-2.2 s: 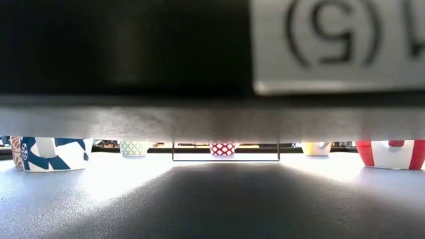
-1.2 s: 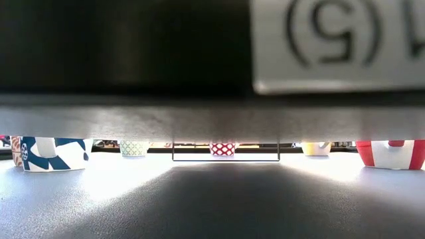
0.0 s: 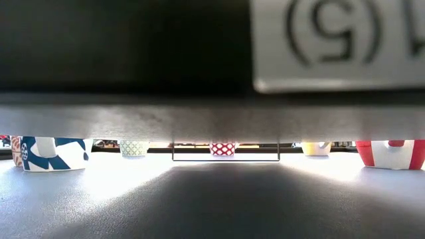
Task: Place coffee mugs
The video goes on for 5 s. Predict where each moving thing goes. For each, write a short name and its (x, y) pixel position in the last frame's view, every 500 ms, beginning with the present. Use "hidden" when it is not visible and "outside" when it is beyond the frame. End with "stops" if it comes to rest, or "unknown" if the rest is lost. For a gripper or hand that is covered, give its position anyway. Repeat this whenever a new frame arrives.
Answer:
blue and white patterned mug: (56, 141) (68, 139) (84, 116) hidden hidden hidden hidden hidden hidden hidden hidden

